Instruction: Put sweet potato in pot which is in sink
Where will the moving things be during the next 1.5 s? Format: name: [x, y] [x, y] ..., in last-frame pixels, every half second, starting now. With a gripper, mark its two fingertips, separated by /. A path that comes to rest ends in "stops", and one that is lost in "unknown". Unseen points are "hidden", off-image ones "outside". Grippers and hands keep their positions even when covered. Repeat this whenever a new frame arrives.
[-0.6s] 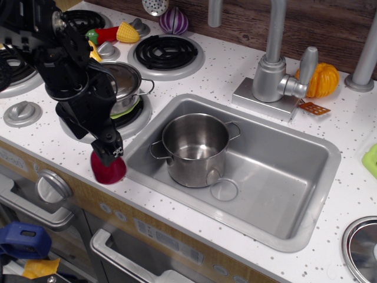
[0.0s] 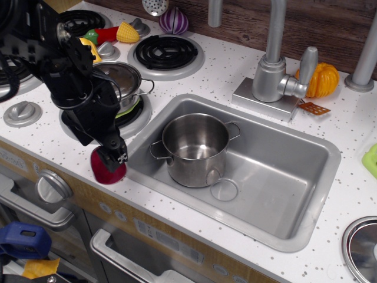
black robot gripper: [114, 170]/[86, 144] [120, 179]/[93, 153] [121, 179]/[96, 156] [124, 176]/[100, 155]

